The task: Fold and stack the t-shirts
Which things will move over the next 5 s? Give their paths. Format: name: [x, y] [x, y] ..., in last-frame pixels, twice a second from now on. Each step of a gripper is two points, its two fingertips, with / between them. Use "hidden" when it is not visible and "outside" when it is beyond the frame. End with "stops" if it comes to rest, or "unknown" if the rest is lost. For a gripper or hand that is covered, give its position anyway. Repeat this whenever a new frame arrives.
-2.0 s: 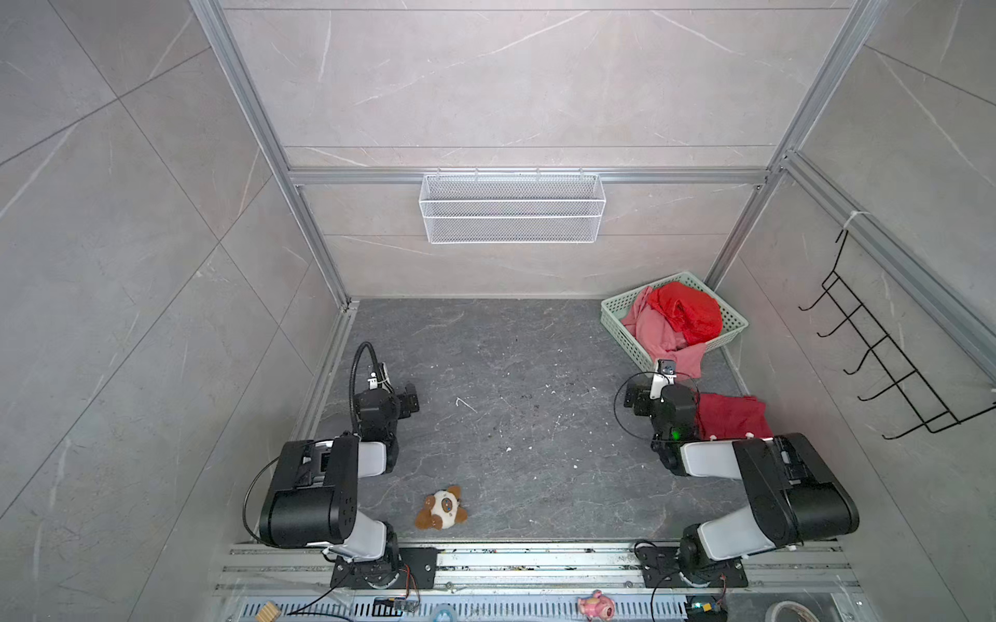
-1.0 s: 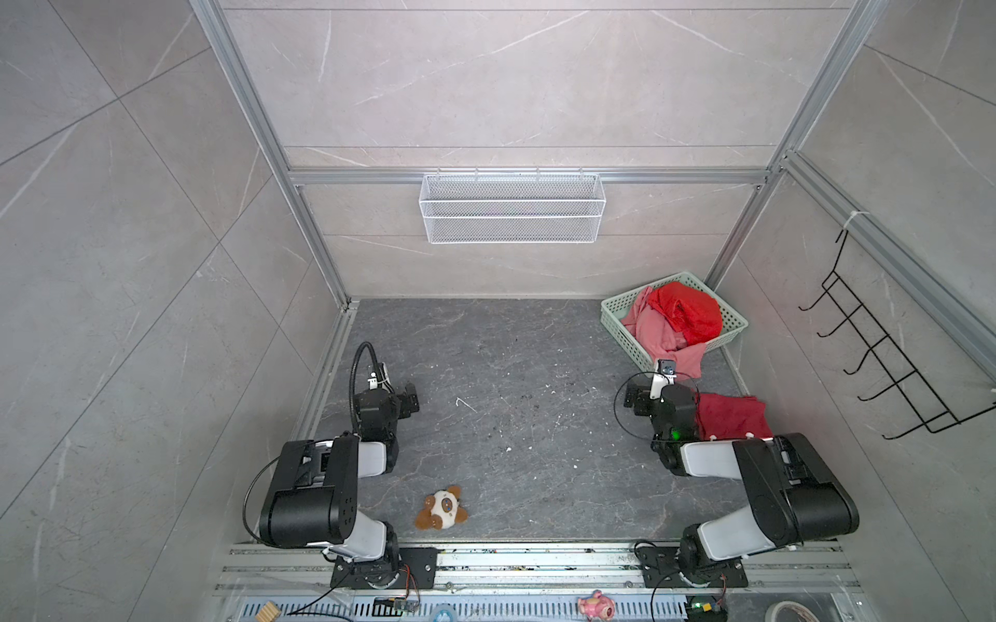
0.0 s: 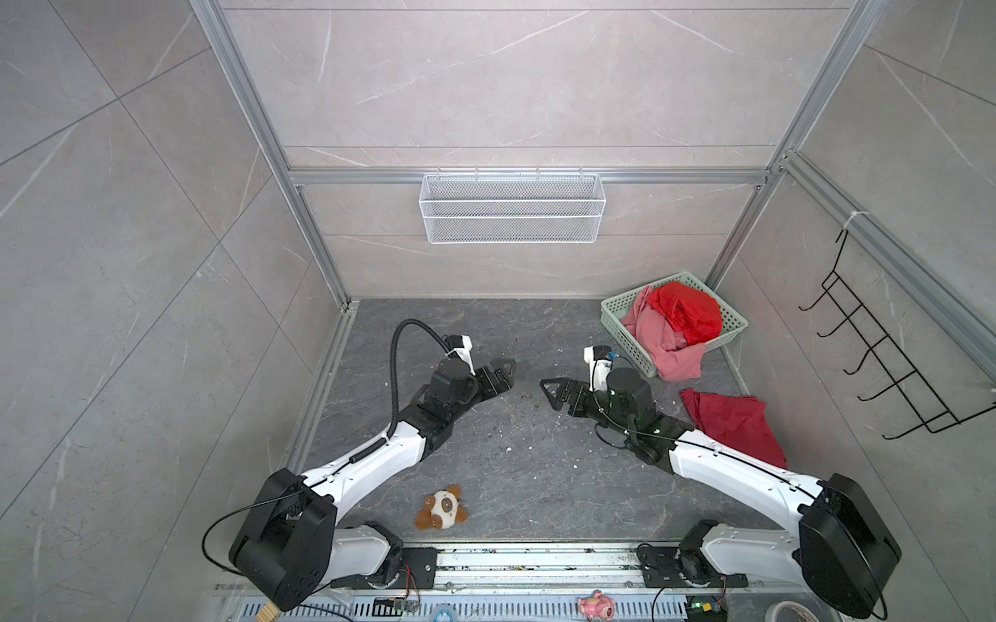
pink t-shirt: [660, 334] [660, 334] [660, 334] [660, 334] [660, 334] [659, 336] [645, 354] [640, 342] [638, 302] [509, 313] [502, 357]
green plastic basket: [674, 322] [674, 322] [674, 322] [674, 322] [674, 322] [672, 327] [661, 355] stops
bright red t-shirt: [686, 313] [686, 313] [686, 313] [686, 313] [686, 313] [685, 317] [676, 337] [675, 348] [665, 356] stops
robot's left gripper: [484, 375]/[511, 362] [496, 377]/[524, 365] [485, 369]/[518, 365] [506, 360]/[538, 358] [520, 351]/[551, 348] [521, 352]/[552, 349] [523, 356]/[553, 352] [543, 366]/[573, 363] [540, 369]/[570, 367] [497, 349]/[528, 346] [445, 366]/[482, 360]
robot's right gripper: [542, 381]/[569, 385] [533, 381]/[559, 388] [583, 331]/[624, 338] [637, 326]/[675, 338] [647, 335]/[668, 342] [667, 342]/[667, 343] [680, 320]/[681, 321] [668, 275]/[669, 275] [641, 197]/[642, 197] [504, 223]/[504, 223] [538, 348]/[539, 348]

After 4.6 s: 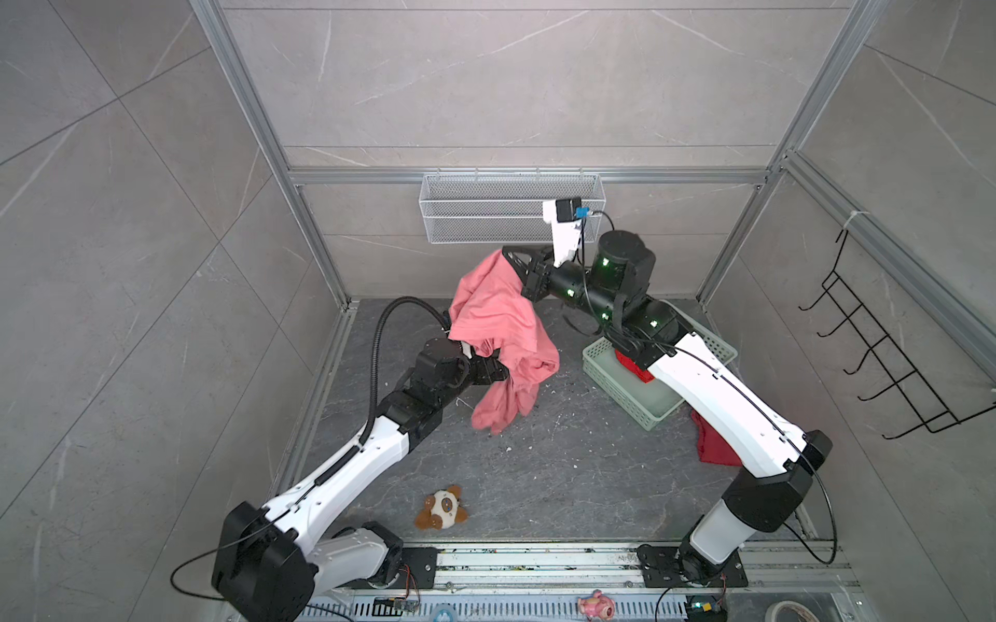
pink t-shirt: [504, 333] [502, 366] [499, 399] [496, 415] [496, 408] [497, 390] [494, 370] [496, 371] [483, 344] [453, 306] [469, 349]
robot's left gripper: [479, 350]/[512, 348] [444, 371]/[482, 365] [434, 398]/[470, 390] [432, 412]/[452, 400] [452, 394]/[452, 394] [441, 355]/[441, 355] [395, 319]/[395, 319] [419, 320]/[419, 320] [386, 280]/[386, 280] [308, 206]/[308, 206] [378, 265]/[378, 265]
robot's right gripper: [503, 248]/[504, 248] [555, 363]/[556, 363] [553, 356]/[571, 359] [501, 393]/[529, 389] [512, 400]/[529, 396] [558, 363]/[559, 363] [580, 339]/[581, 339] [570, 341]/[571, 341] [571, 291]/[573, 291] [566, 253]/[568, 252] [560, 297]/[561, 296]

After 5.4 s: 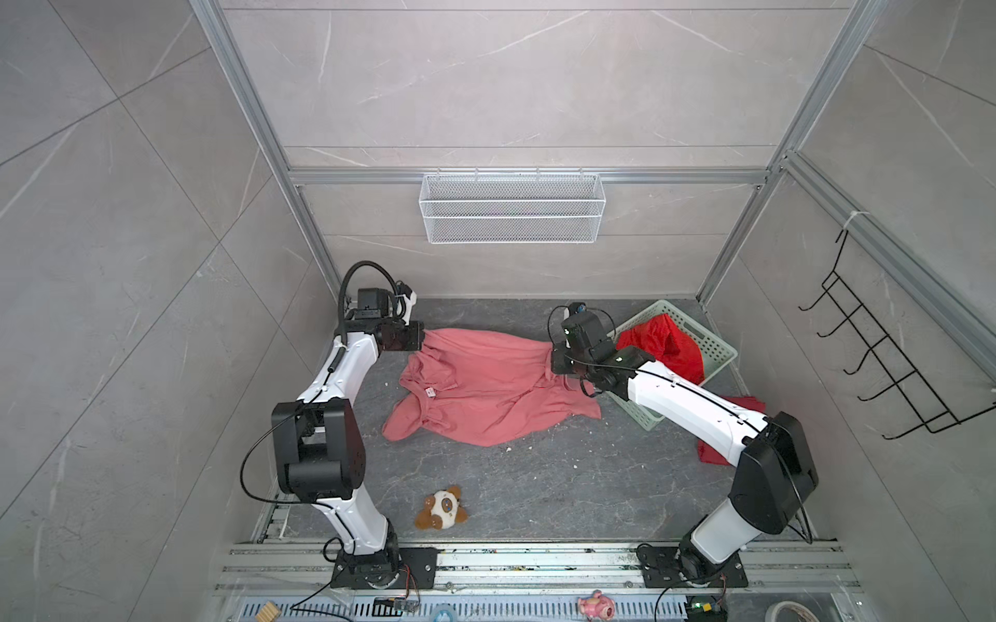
robot's left gripper: [423, 336]/[423, 336] [414, 326]/[414, 326] [429, 344]/[429, 344] [411, 347]/[428, 345] [415, 365]/[444, 355] [444, 428]/[465, 417] [447, 424]/[458, 419] [451, 419]/[451, 419] [444, 414]/[451, 411] [446, 419]/[456, 416] [442, 420]/[447, 419]
robot's right gripper: [559, 350]/[560, 350] [547, 354]/[548, 353] [561, 383]/[562, 383] [558, 366]/[571, 367] [547, 370]/[568, 368] [542, 382]/[562, 382] [538, 385]/[557, 384] stops

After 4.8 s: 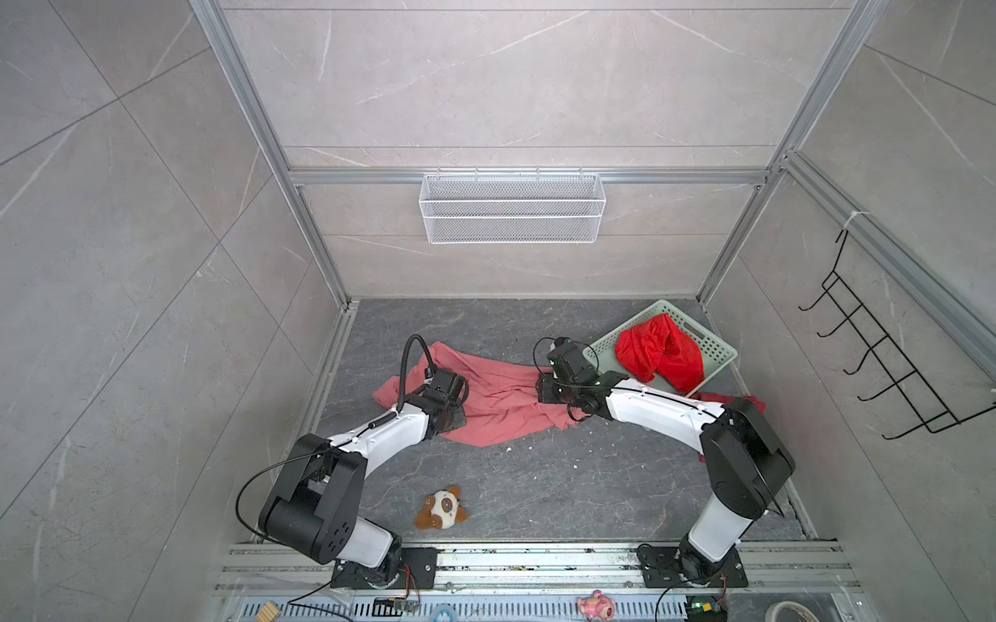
pink t-shirt: [482, 397] [482, 397] [482, 397] [482, 397] [482, 397] [482, 397] [457, 362] [431, 325] [428, 322] [414, 320] [384, 329]
robot's left gripper: [444, 420]/[449, 418] [441, 418]/[445, 417] [443, 415]/[443, 415] [428, 403]/[428, 403] [422, 398]/[422, 398] [407, 375]/[407, 375] [322, 283]/[322, 283] [206, 170]/[206, 170] [159, 141]/[159, 141] [138, 124]/[138, 124] [45, 112]/[45, 112]
robot's right gripper: [536, 385]/[555, 385] [536, 385]/[555, 385] [536, 385]/[555, 385] [532, 387]/[551, 387] [531, 389]/[547, 388] [544, 383]/[545, 383] [563, 288]/[564, 287] [613, 230]/[614, 229] [632, 225]/[633, 224] stops

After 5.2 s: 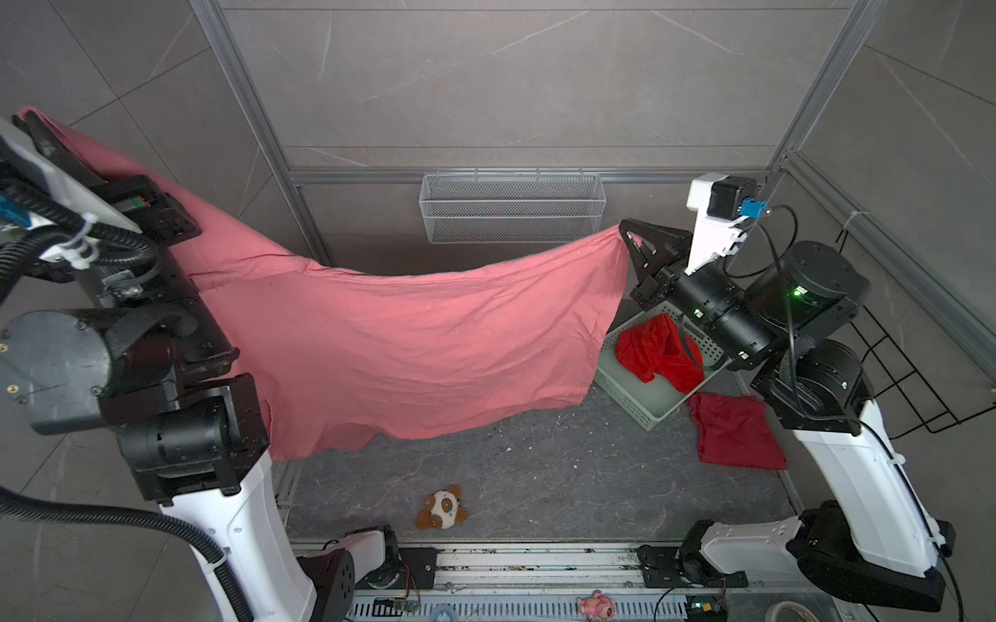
pink t-shirt: [374, 331] [430, 395] [447, 359] [445, 334] [396, 294] [386, 357] [436, 371] [440, 365] [440, 372] stops
robot's left gripper: [61, 115]/[61, 115] [269, 199]/[269, 199] [324, 242]/[324, 242] [293, 214]/[293, 214] [37, 105]/[37, 105] [100, 83]/[100, 83] [292, 208]/[292, 208] [332, 251]/[332, 251] [340, 269]/[340, 269] [342, 320]/[342, 320] [342, 316]/[342, 316]
robot's right gripper: [621, 223]/[623, 222] [548, 279]/[549, 279] [551, 280]/[552, 280] [561, 253]/[562, 253] [646, 191]/[648, 190] [610, 198]/[612, 197] [561, 251]/[562, 251] [535, 278]/[536, 278] [533, 285]/[534, 285] [532, 307]/[533, 307] [530, 308]/[531, 307]

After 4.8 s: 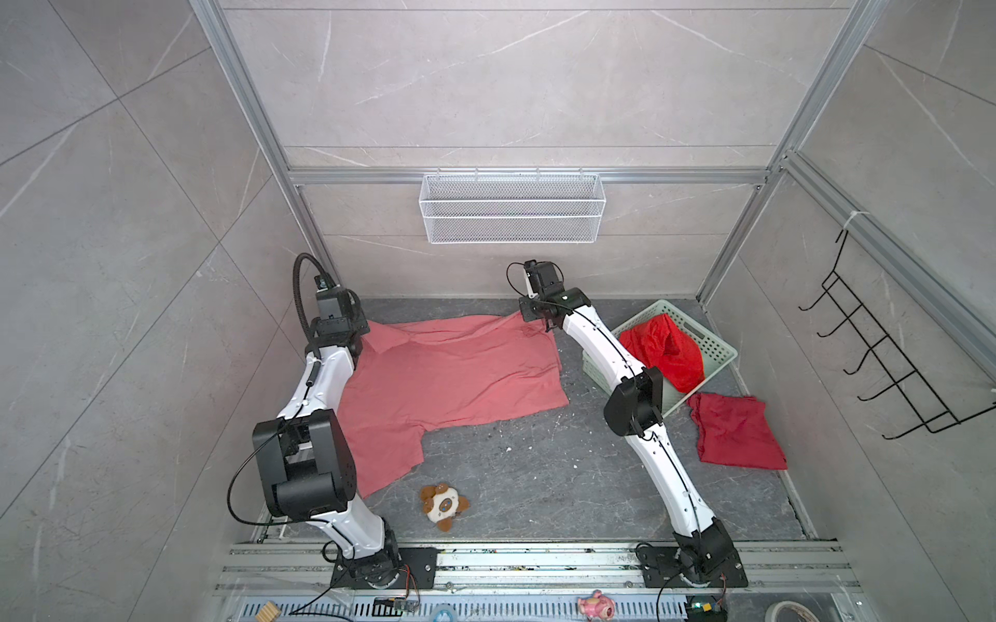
robot's left gripper: [341, 318]/[341, 318] [340, 289]/[340, 289] [352, 335]/[352, 335] [345, 358]/[345, 358] [340, 363]/[340, 363] [328, 372]/[345, 362] [333, 385]/[351, 366] [356, 453]/[371, 430] [367, 499]/[380, 474] [368, 505]/[378, 480] [368, 476]/[368, 476]
robot's right gripper: [531, 304]/[531, 303] [531, 289]/[532, 289] [528, 329]/[529, 329] [534, 328]/[535, 328] [541, 324]/[542, 324] [535, 324]/[551, 320] [541, 319]/[560, 321] [540, 390]/[559, 397] [543, 384]/[562, 393] [547, 384]/[567, 394] [555, 393]/[576, 403]

